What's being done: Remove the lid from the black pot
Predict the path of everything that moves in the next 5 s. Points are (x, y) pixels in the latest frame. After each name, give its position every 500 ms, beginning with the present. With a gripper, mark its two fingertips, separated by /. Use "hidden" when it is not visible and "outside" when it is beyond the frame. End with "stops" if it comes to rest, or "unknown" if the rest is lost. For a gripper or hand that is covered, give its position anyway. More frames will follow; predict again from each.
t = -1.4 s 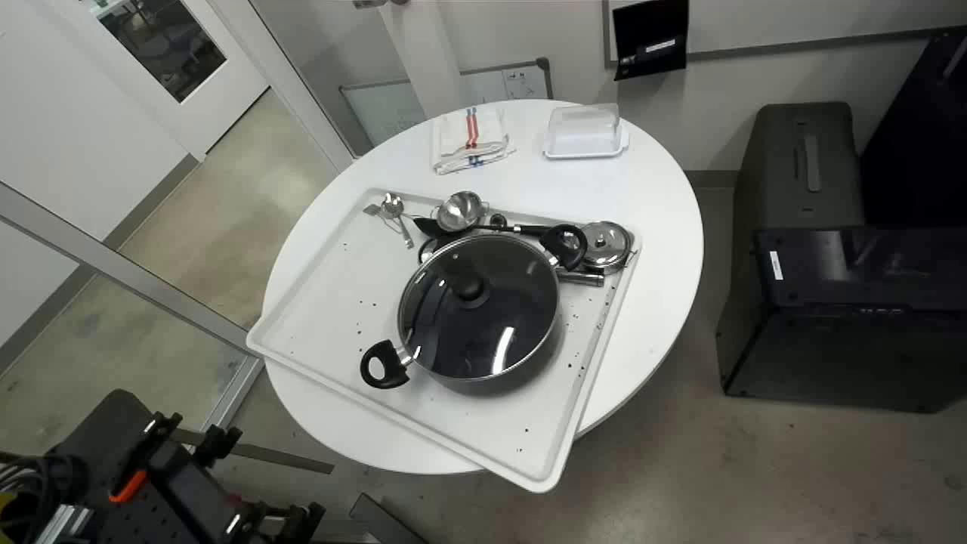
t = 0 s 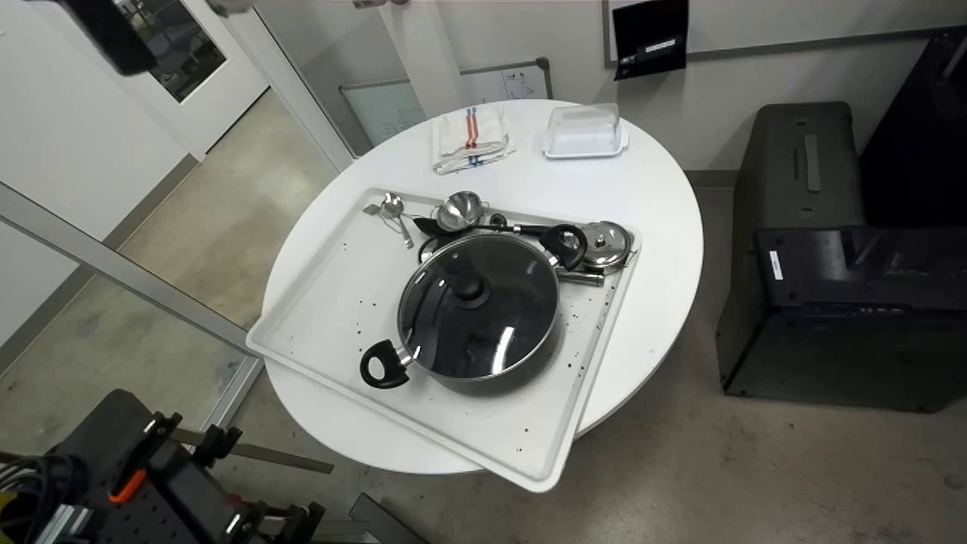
glass lid with black knob: (478, 304) (478, 304) (478, 304) (478, 304) (478, 304) (478, 304) (478, 304) (477, 304) (476, 303) (466, 288) (434, 277)
gripper: (234, 4)/(148, 69) (405, 92)/(310, 131) (475, 158)/(394, 189) (507, 210)/(438, 238) (509, 248)/(444, 273) (516, 280)/(453, 304) (506, 282)/(451, 310) (491, 284)/(457, 303) (487, 283)/(459, 299) (480, 267)/(451, 284) (447, 246)/(421, 266)

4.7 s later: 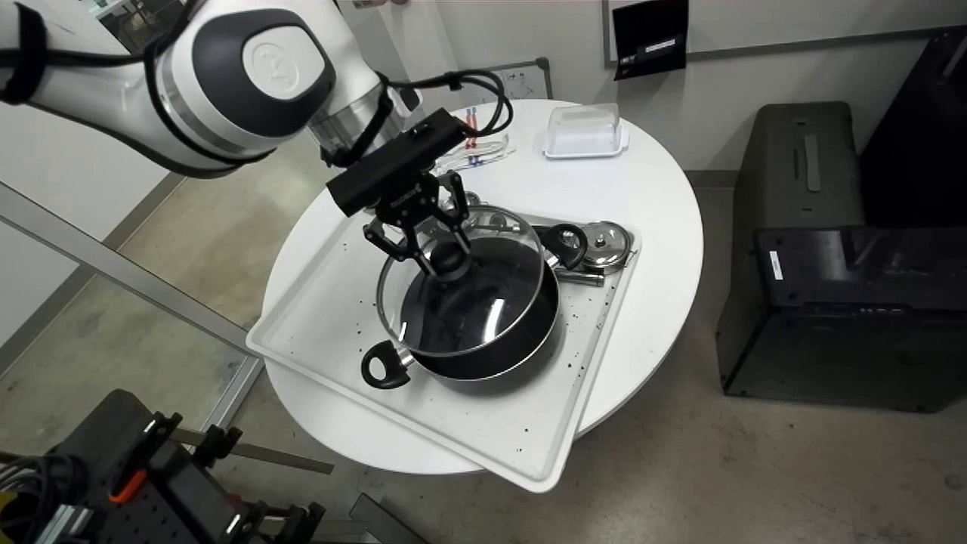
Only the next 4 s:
glass lid with black knob: (459, 280) (412, 275) (364, 270) (360, 294) (357, 317) (358, 329) stops
gripper: (468, 254)/(440, 274) (422, 243)/(398, 264) (365, 245)/(345, 266) (345, 262)/(326, 283) (353, 292)/(336, 313) (358, 306)/(341, 326) (358, 306)/(341, 327) (358, 310)/(337, 333) (357, 302)/(325, 340)

